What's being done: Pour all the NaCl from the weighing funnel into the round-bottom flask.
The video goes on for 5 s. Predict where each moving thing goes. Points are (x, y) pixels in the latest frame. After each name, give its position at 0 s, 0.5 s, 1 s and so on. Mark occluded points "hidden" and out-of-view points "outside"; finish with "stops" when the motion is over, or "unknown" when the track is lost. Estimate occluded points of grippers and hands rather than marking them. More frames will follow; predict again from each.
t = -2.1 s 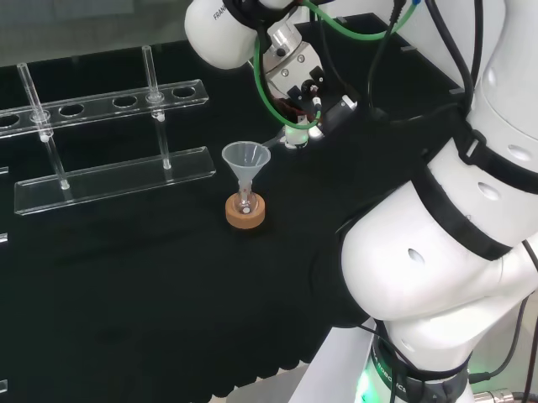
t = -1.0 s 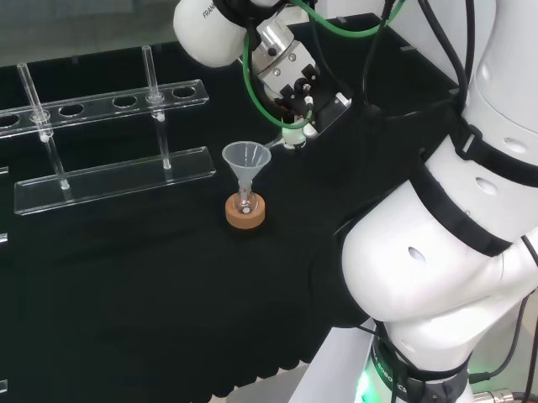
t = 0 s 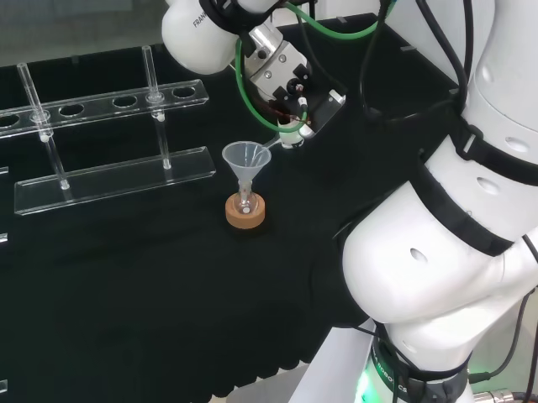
robot's hand: (298, 131) (295, 130) (294, 131) (293, 131) (292, 130) (292, 129) (292, 127) (290, 127) stops

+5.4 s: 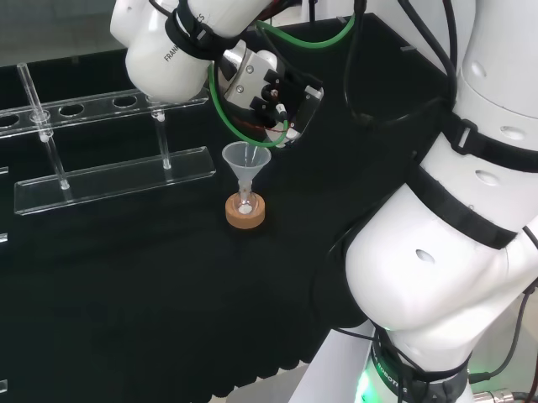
clear glass weighing funnel: (272, 135) (271, 136) (271, 137) (270, 138) (268, 138) (268, 130) (265, 120) (271, 139) (271, 133) (275, 122) (277, 115)
robot's hand: (288, 124) (284, 123) (283, 122) (284, 122) (281, 122) (278, 118) (275, 104) (285, 125) (282, 119) (283, 111) (294, 106)

